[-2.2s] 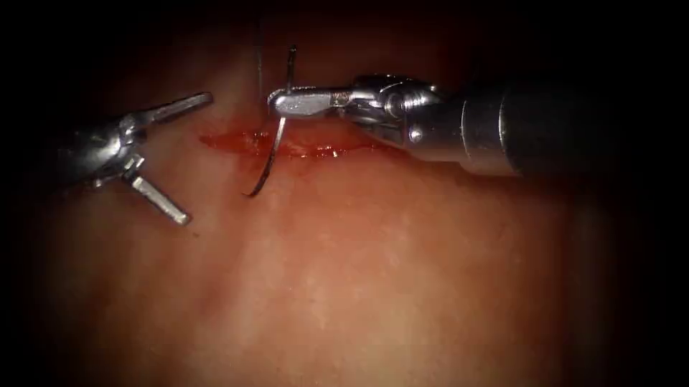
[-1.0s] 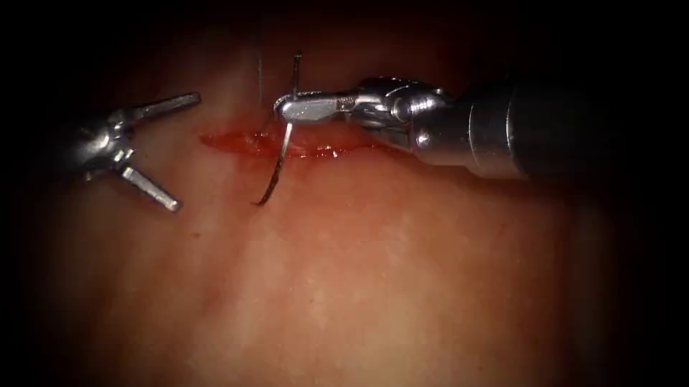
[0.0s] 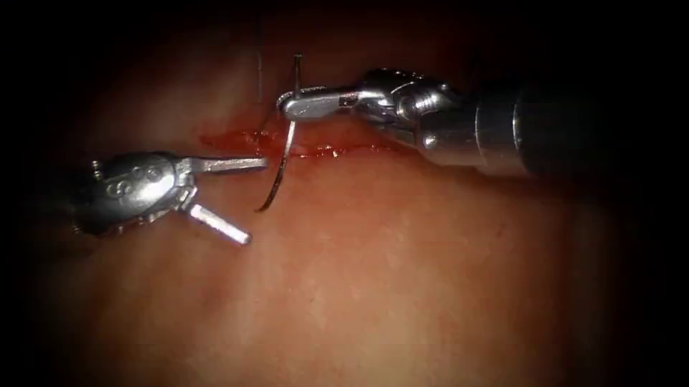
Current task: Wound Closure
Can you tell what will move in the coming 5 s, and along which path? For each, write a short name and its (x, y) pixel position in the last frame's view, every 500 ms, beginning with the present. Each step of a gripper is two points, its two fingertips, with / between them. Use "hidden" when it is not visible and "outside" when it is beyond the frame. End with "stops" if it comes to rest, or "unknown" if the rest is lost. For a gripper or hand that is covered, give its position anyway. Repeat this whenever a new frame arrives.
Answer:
curved suture needle: (290, 134) (268, 133) (270, 131) (271, 136) (278, 137) (277, 133) (277, 135) (278, 137) (273, 135) (267, 132) (266, 128)
left gripper: (266, 162)/(249, 240) (278, 198)/(271, 230) (276, 198)/(271, 223) (281, 203)/(278, 224) (291, 197)/(290, 216) (292, 190)/(291, 209) (296, 193)/(295, 213) (299, 197)/(298, 217) (264, 190)/(262, 206) (226, 182)/(224, 193) (234, 163)/(231, 173)
right gripper: (278, 100)/(281, 111) (256, 100)/(259, 111) (259, 97)/(262, 109) (254, 87)/(262, 115) (261, 95)/(262, 121) (257, 111)/(256, 134) (253, 105)/(252, 120) (251, 101)/(251, 110) (246, 91)/(246, 102) (240, 80)/(240, 92) (241, 69)/(240, 82)

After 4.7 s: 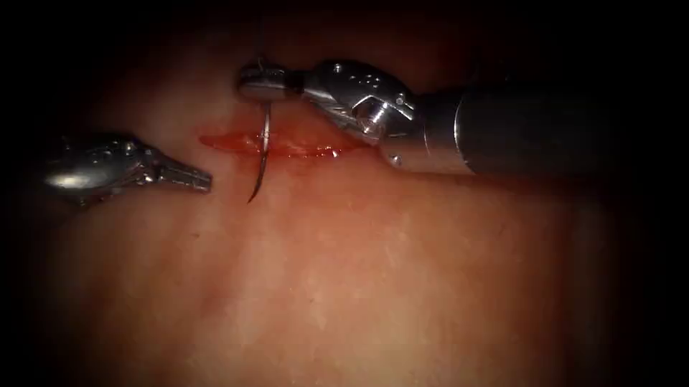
curved suture needle: (265, 131) (267, 126) (266, 123) (274, 107) (269, 102) (270, 99) (265, 103) (271, 101) (255, 112) stops
left gripper: (211, 178)/(209, 188) (249, 153)/(247, 163) (257, 146)/(255, 154) (262, 145)/(259, 152) (248, 152)/(244, 157) (233, 154)/(228, 159) (231, 155)/(227, 160) (228, 154)/(224, 160) (224, 155)/(220, 162) (212, 164)/(209, 173) (213, 180)/(210, 190)
right gripper: (238, 75)/(238, 88) (242, 65)/(242, 78) (240, 63)/(239, 76) (246, 45)/(244, 57) (240, 42)/(238, 52) (242, 40)/(240, 51) (233, 44)/(230, 55) (239, 41)/(237, 52) (223, 58)/(220, 72) stops

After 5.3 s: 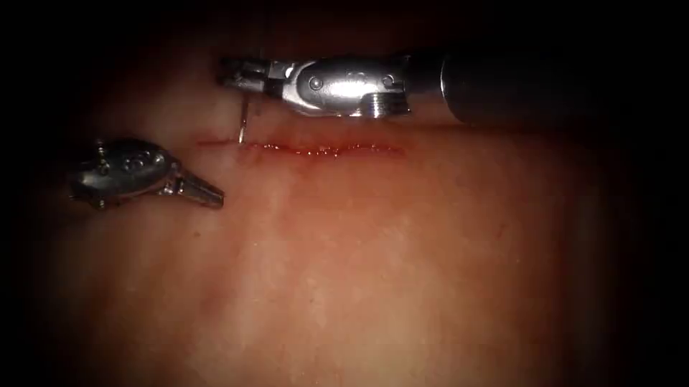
curved suture needle: (244, 118) (247, 123) (247, 125) (244, 131) (238, 137) (232, 143) (226, 152) (219, 170) (219, 175) (225, 164) (226, 162)
left gripper: (224, 195)/(221, 205) (228, 212)/(225, 223) (228, 211)/(225, 221) (217, 212)/(213, 221) (216, 213)/(212, 222) (215, 213)/(211, 222) (214, 213)/(210, 222) (214, 211)/(210, 220) (210, 206)/(206, 215) (210, 198)/(205, 212) (217, 194)/(209, 218)
right gripper: (220, 63)/(217, 80) (226, 65)/(224, 82) (227, 63)/(225, 81) (225, 70)/(223, 86) (217, 77)/(216, 94) (210, 84)/(209, 101) (202, 95)/(201, 112) (194, 124)/(193, 139) (208, 139)/(206, 161) (240, 131)/(238, 166) (261, 128)/(262, 163)

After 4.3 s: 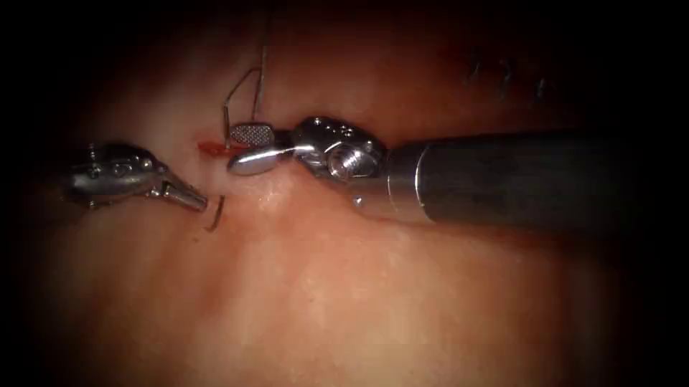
curved suture needle: (224, 166) (226, 163) (227, 160) (229, 158) (229, 157) (204, 134) (172, 105) (140, 77) (130, 54) (127, 63) (150, 93)
thin suture thread: (256, 82) (258, 82) (259, 82) (260, 83) (261, 86) (246, 95) (225, 107) (205, 118) (201, 124) (201, 126) (203, 140)
left gripper: (207, 200)/(203, 210) (214, 196)/(208, 216) (222, 192)/(212, 222) (231, 192)/(222, 221) (242, 196)/(237, 215) (213, 169)/(208, 185) (173, 135)/(169, 148) (134, 100)/(130, 112) (123, 75)/(120, 86) (121, 88)/(117, 99) (148, 108)/(142, 127)
right gripper: (231, 132)/(228, 167) (253, 129)/(252, 164) (274, 126)/(277, 161) (281, 124)/(285, 160) (278, 124)/(282, 159) (278, 125)/(282, 162) (279, 126)/(282, 166) (280, 128)/(283, 170) (239, 136)/(237, 173) (217, 157)/(214, 188) (205, 201)/(203, 216)

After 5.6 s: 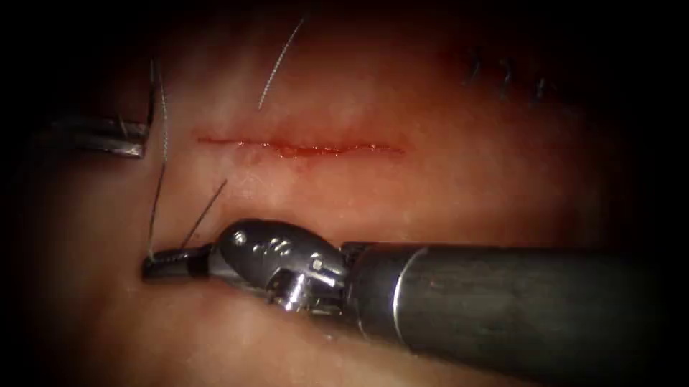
curved suture needle: (150, 109) (120, 77) (117, 73) (123, 84) (127, 116) (100, 173) (93, 163) (102, 166) (108, 167) stops
thin suture thread: (172, 188) (183, 159) (186, 150) (190, 166) (189, 207) (149, 212) (141, 192) (145, 186) (179, 200) (200, 245) (157, 273)
left gripper: (148, 131)/(142, 153) (116, 100)/(112, 113) (112, 97)/(109, 109) (119, 107)/(116, 121) (124, 140)/(118, 158) (96, 208)/(90, 226) (89, 193)/(84, 210) (99, 197)/(94, 216) (107, 200)/(102, 218) stops
right gripper: (144, 262)/(142, 275) (225, 193)/(219, 240) (220, 178)/(216, 207) (204, 210)/(202, 223) (207, 280)/(205, 305) (233, 269)/(230, 338) (265, 194)/(259, 246) (231, 193)/(228, 220) (251, 240)/(249, 253) (303, 329)/(302, 350) (296, 315)/(294, 353)

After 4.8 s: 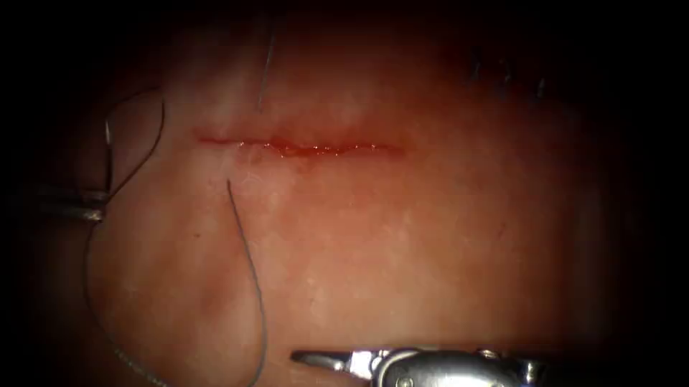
thin suture thread: (162, 274) (151, 271) (141, 270) (132, 258) (130, 241) (148, 257) (181, 280) stops
right gripper: (291, 356)/(291, 386) (303, 253)/(299, 302) (288, 179)/(281, 237) (235, 168)/(229, 207) (228, 195)/(226, 209) (281, 252)/(279, 265) (344, 338)/(343, 352) (382, 342)/(383, 376) (414, 324)/(419, 384) (387, 259)/(390, 325) (302, 186)/(301, 247)

